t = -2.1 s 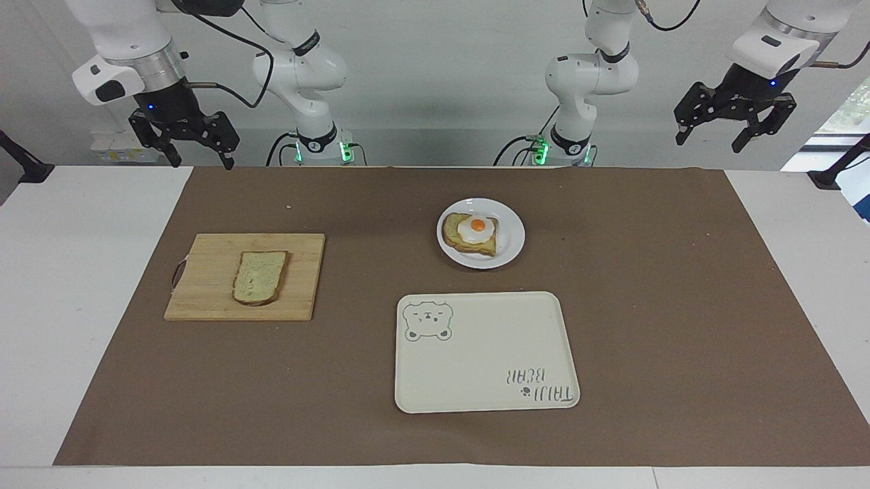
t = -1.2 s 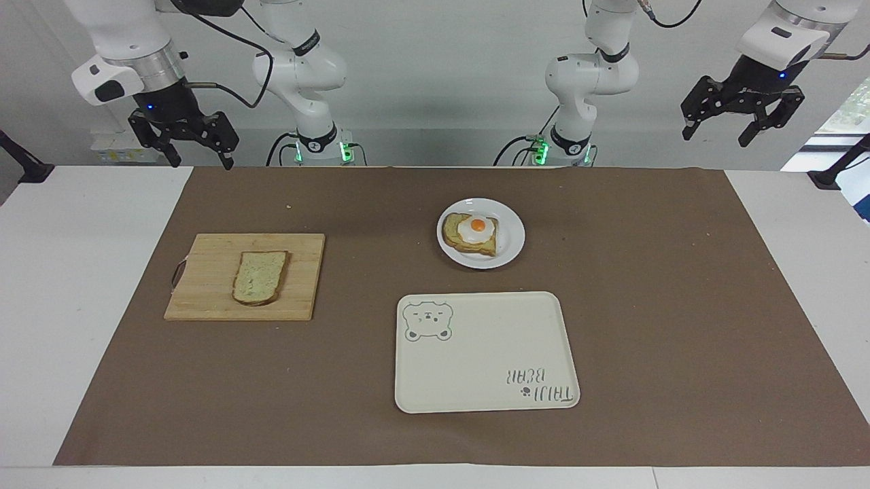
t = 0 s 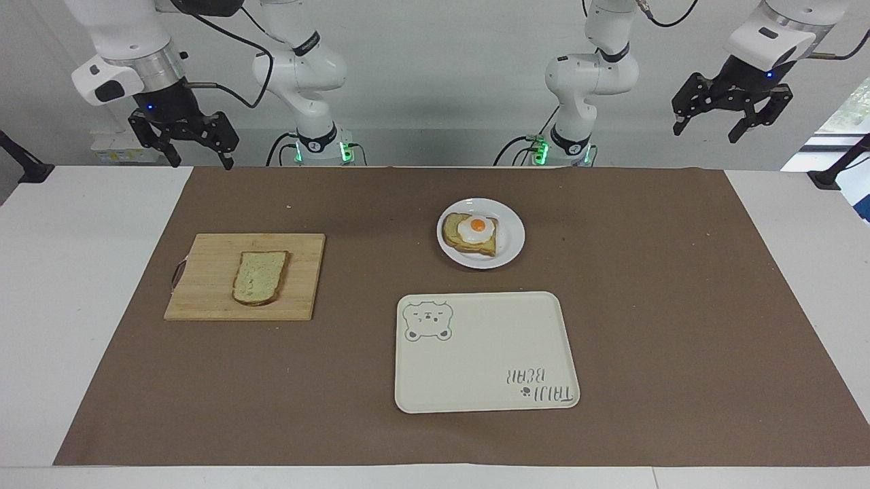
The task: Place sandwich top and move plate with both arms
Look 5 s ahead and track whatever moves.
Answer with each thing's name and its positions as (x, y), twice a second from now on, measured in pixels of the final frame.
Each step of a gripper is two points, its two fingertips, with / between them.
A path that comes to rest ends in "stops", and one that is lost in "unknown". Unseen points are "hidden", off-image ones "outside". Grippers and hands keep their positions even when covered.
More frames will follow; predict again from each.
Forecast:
robot's right gripper: (179, 164)/(228, 166) (179, 164)/(228, 166) (179, 164)/(228, 166) (179, 164)/(228, 166) (179, 164)/(228, 166) (179, 164)/(228, 166) (179, 164)/(228, 166) (179, 164)/(228, 167) (180, 165)/(229, 167) (180, 170)/(229, 173) (180, 186)/(227, 189)

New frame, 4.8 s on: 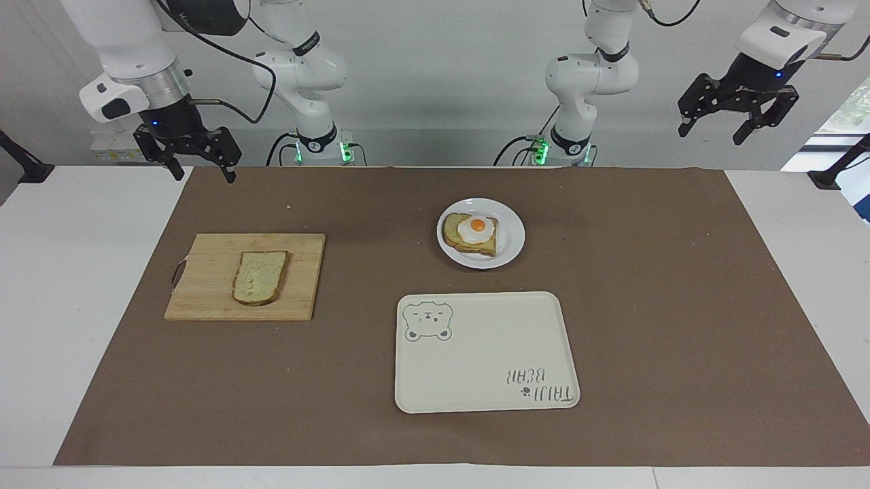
plain bread slice: (260, 277) (260, 277) (260, 277) (260, 277) (260, 277) (260, 277) (259, 277) (259, 277) (258, 279) (257, 262) (272, 240)
robot's right gripper: (182, 177)/(230, 179) (185, 206)/(230, 208) (188, 245)/(230, 245) (203, 266)/(240, 266) (211, 275)/(246, 275) (215, 282)/(248, 281) (230, 285)/(245, 285) (236, 285)/(240, 285) (235, 287)/(238, 287) (231, 267)/(234, 267) (247, 243)/(249, 242)

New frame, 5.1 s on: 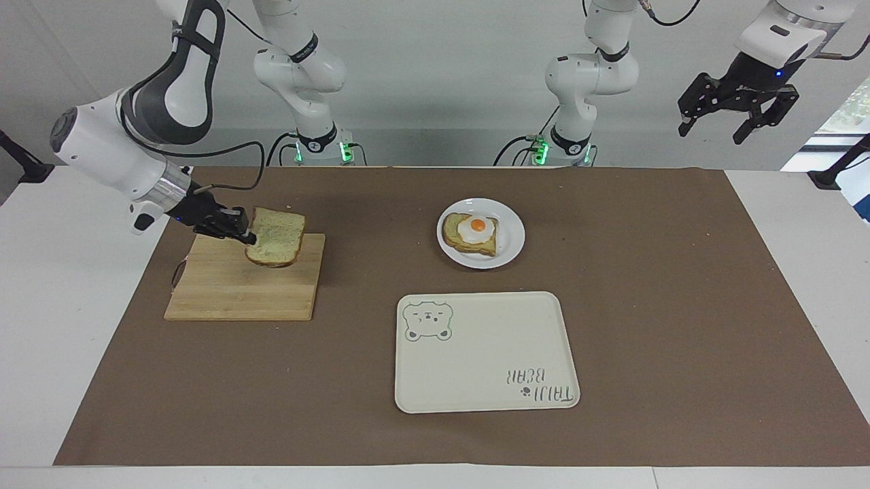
plain bread slice: (275, 236) (328, 230) (376, 224) (433, 226) (474, 231) stops
robot's left gripper: (685, 133)/(736, 139) (685, 133)/(736, 139) (685, 133)/(736, 139) (685, 133)/(736, 139) (685, 133)/(736, 139) (685, 133)/(736, 139) (685, 133)/(736, 139) (685, 133)/(736, 139) (685, 132)/(736, 138) (684, 132)/(735, 139) (671, 135)/(719, 146)
robot's right gripper: (250, 242)/(253, 241) (304, 238)/(306, 238) (354, 231)/(356, 231) (416, 232)/(418, 231) (457, 239)/(459, 238) (468, 237)/(470, 236) (462, 238)/(465, 237) (444, 248)/(465, 244) (391, 264)/(428, 257) (357, 261)/(397, 256) (336, 256)/(377, 252)

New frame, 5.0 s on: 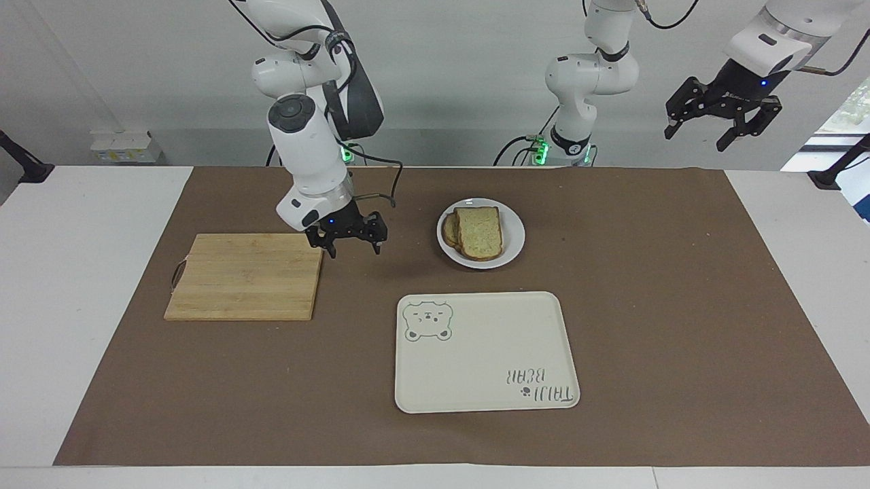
round white plate: (480, 232) (480, 232) (480, 232) (480, 232) (480, 232) (480, 232) (480, 231) (479, 229) (477, 228) (474, 229) (476, 252)
toast with fried egg: (470, 234) (470, 234) (470, 234) (470, 234) (470, 234) (470, 234) (470, 233) (468, 230) (467, 227) (462, 228) (463, 251)
robot's left gripper: (670, 136)/(719, 146) (639, 152)/(681, 168) (588, 194)/(618, 213) (543, 207)/(564, 227) (530, 214)/(546, 235) (520, 220)/(533, 240) (508, 223)/(514, 233) (510, 227)/(511, 228) (510, 227)/(510, 228) (506, 226)/(507, 227) (511, 246)/(511, 247)
robot's right gripper: (336, 255)/(376, 252) (300, 241)/(341, 240) (275, 239)/(317, 241) (250, 220)/(291, 222) (223, 191)/(268, 194) (199, 160)/(246, 164) (197, 151)/(244, 154) stops

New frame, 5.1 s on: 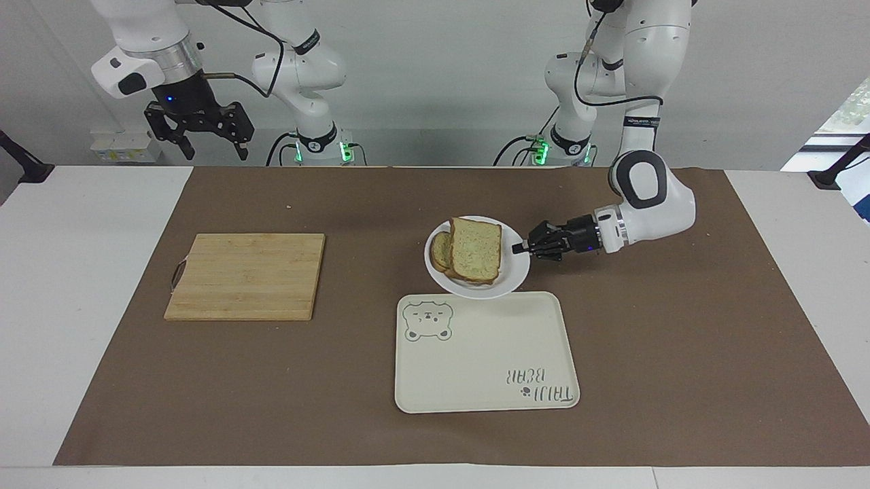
plain bread slice: (476, 250) (493, 299) (495, 333) (488, 347) (483, 341) stops
round white plate: (477, 257) (497, 305) (498, 340) (492, 354) (487, 346) stops
toast with fried egg: (464, 255) (481, 305) (483, 340) (477, 354) (473, 346) stops
robot's left gripper: (514, 252)/(514, 253) (539, 293)/(539, 294) (537, 334)/(537, 334) (530, 339)/(531, 339) (524, 333)/(525, 334) (530, 328)/(540, 333) (588, 307)/(624, 323) (661, 254)/(710, 268) (693, 186)/(746, 198) (692, 141)/(744, 152) (692, 141)/(745, 149)

